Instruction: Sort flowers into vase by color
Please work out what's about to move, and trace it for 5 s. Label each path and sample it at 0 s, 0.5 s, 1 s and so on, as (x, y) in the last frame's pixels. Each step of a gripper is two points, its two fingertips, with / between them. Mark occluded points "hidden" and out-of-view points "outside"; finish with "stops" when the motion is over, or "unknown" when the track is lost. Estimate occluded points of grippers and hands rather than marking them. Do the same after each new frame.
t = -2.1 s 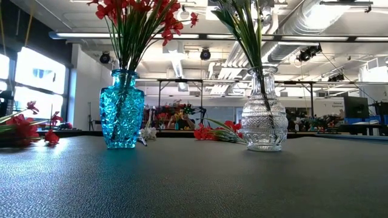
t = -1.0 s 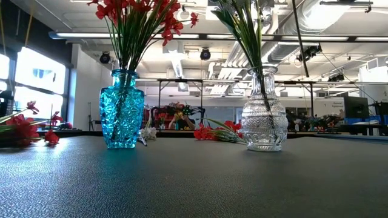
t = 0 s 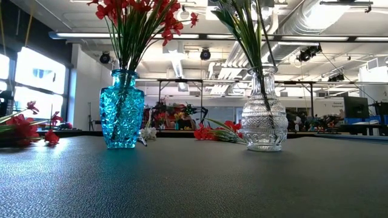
long-stemmed white flower: (265, 31) (264, 31) (264, 31) (264, 31) (266, 36) (265, 40) stops
right gripper: outside outside outside outside outside outside outside (309, 52)/(327, 0) (294, 57)/(304, 3) (270, 64)/(266, 8) (255, 68)/(242, 10)

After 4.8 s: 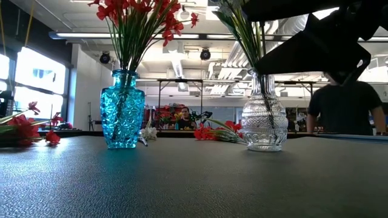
red flower bunch: (21, 128) (22, 128) (50, 132) (61, 88) hidden hidden hidden (80, 19) hidden hidden hidden
right gripper: (255, 68)/(242, 11) (255, 67)/(242, 10) (268, 4)/(270, 0) outside outside outside outside outside outside outside outside

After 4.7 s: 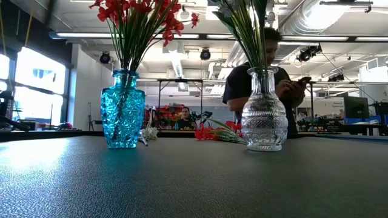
red flower bunch: hidden hidden (89, 12) (101, 23) (115, 21) (116, 27) (117, 32) (115, 36) (116, 38) stops
left gripper: outside outside outside outside outside outside (120, 17)/(119, 13) (114, 25)/(112, 20) (93, 17)/(88, 5) (62, 48)/(52, 32) (63, 93)/(50, 90)

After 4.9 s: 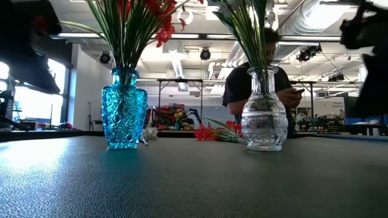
white flower bunch: (147, 133) (147, 133) (147, 133) (147, 133) (145, 132) (143, 132) (140, 131) (138, 130) (127, 92) (109, 29) hidden
left gripper: (59, 93)/(45, 90) (79, 94)/(67, 93) (98, 95)/(89, 97) (117, 110)/(103, 113) (133, 127)/(113, 128) (135, 134)/(117, 134) (130, 135)/(118, 135) (125, 135)/(119, 135) (119, 95)/(115, 95) (113, 27)/(110, 28) outside
right gripper: (353, 115)/(358, 104) (319, 118)/(316, 107) (284, 121)/(275, 110) (274, 114)/(264, 105) (273, 111)/(263, 102) (273, 110)/(263, 101) (273, 110)/(263, 101) (273, 110)/(263, 101) (272, 80)/(263, 65) (270, 29)/(262, 6) outside

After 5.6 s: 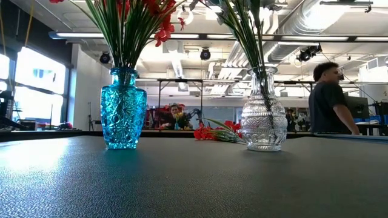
white flower bunch: hidden hidden hidden hidden hidden (287, 29) (272, 30) (269, 34) (269, 36) stops
right gripper: outside outside outside outside outside outside outside outside outside (305, 48)/(300, 45) (310, 79)/(292, 82)

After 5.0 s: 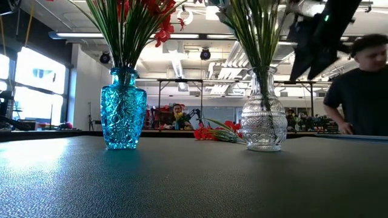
clear glass vase: (264, 113) (252, 118) (240, 124) (233, 127) (233, 127) (234, 127) (249, 125) (283, 118) (314, 113) (330, 114) (334, 113)
long-stemmed white flower: (258, 41) (231, 75) (204, 108) (188, 128) (188, 128) (186, 129) (193, 114) (218, 78) (271, 43) (310, 43) (315, 42)
white flower bunch: (267, 38) (234, 72) (201, 106) (182, 126) (182, 126) (180, 126) (189, 111) (215, 73) (271, 38) (312, 39) (316, 38)
white flower bunch: (247, 39) (222, 75) (196, 111) (181, 133) (181, 133) (179, 133) (186, 117) (210, 79) (260, 43) (303, 42) (305, 41)
right gripper: (310, 79)/(292, 82) (290, 92)/(272, 92) (270, 104)/(252, 103) (242, 112)/(224, 110) (217, 122)/(196, 121) (210, 138)/(195, 139) (215, 128)/(211, 129) (245, 97)/(240, 97) (282, 65)/(277, 64) (316, 72)/(312, 70) (318, 71)/(313, 68)

